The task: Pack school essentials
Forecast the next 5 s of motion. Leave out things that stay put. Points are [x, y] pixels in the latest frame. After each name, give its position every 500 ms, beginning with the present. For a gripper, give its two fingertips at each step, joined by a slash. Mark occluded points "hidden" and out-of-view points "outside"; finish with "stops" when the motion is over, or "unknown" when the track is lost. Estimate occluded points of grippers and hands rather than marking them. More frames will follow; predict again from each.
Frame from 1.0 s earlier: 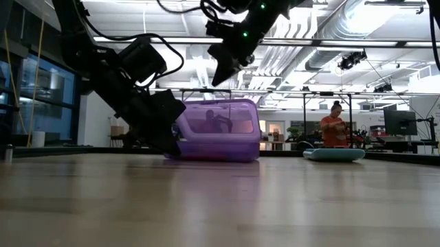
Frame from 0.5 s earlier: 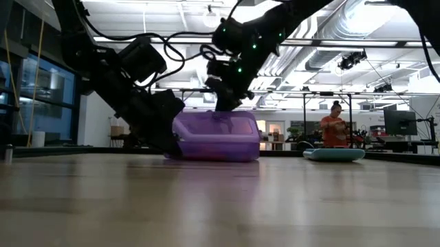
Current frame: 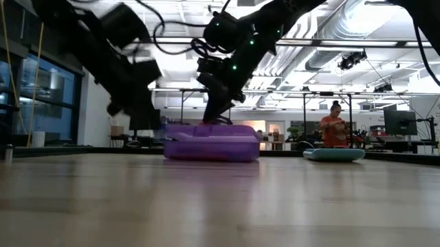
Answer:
robot's left gripper: [161, 130]/[161, 130] [156, 90]/[156, 90] [152, 53]/[152, 53] [145, 41]/[145, 41] [146, 44]/[146, 44] [138, 33]/[138, 33] [126, 45]/[126, 45] [116, 34]/[116, 34] [118, 74]/[118, 74] [117, 63]/[117, 63] [118, 65]/[118, 65]
robot's right gripper: [206, 121]/[206, 121] [210, 134]/[210, 134] [197, 127]/[197, 127] [217, 148]/[217, 148] [230, 152]/[230, 152] [250, 86]/[250, 86] [282, 33]/[282, 33] [285, 34]/[285, 34] [287, 39]/[287, 39] [315, 39]/[315, 39] [339, 61]/[339, 61]

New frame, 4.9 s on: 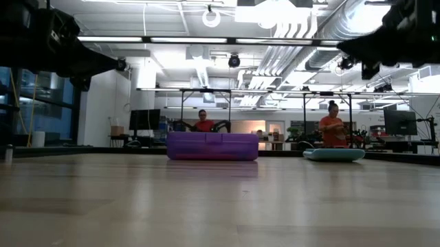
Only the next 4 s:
robot's left gripper: [118, 65]/[118, 65] [118, 65]/[118, 65] [112, 52]/[112, 52] stops
robot's right gripper: [336, 44]/[336, 44] [339, 72]/[339, 72] stops

